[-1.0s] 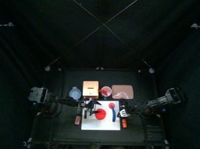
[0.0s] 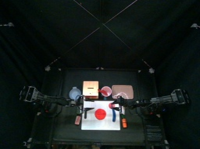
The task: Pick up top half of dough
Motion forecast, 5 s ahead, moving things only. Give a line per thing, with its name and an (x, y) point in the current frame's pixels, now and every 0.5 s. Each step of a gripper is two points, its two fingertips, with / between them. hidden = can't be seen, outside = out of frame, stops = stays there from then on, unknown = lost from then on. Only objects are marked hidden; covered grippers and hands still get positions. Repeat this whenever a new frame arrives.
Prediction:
robot's left gripper: (94, 102)/(93, 109) (93, 101)/(93, 109) (91, 101)/(91, 109) (90, 102)/(90, 109) stops
robot's right gripper: (111, 110)/(111, 104) (111, 109)/(111, 103) (106, 110)/(107, 105) (105, 108)/(108, 104) (107, 110)/(109, 104) (103, 110)/(106, 105) (102, 111)/(105, 107) (100, 114)/(104, 110) (99, 115)/(103, 112) stops

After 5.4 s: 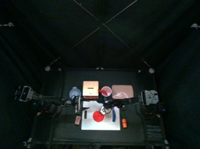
red dough half: (98, 114) (100, 113) (103, 112) (108, 110) (109, 109) (109, 109) (108, 109) (108, 108) (106, 106) stops
robot's right gripper: (100, 114)/(101, 112) (101, 113)/(102, 110) (102, 110)/(103, 108) (105, 110)/(107, 107) (108, 109)/(113, 107) (107, 110)/(112, 108) (105, 112)/(111, 111) (104, 112)/(109, 110) (102, 111)/(106, 107) (107, 106)/(111, 102) (106, 105)/(110, 101)

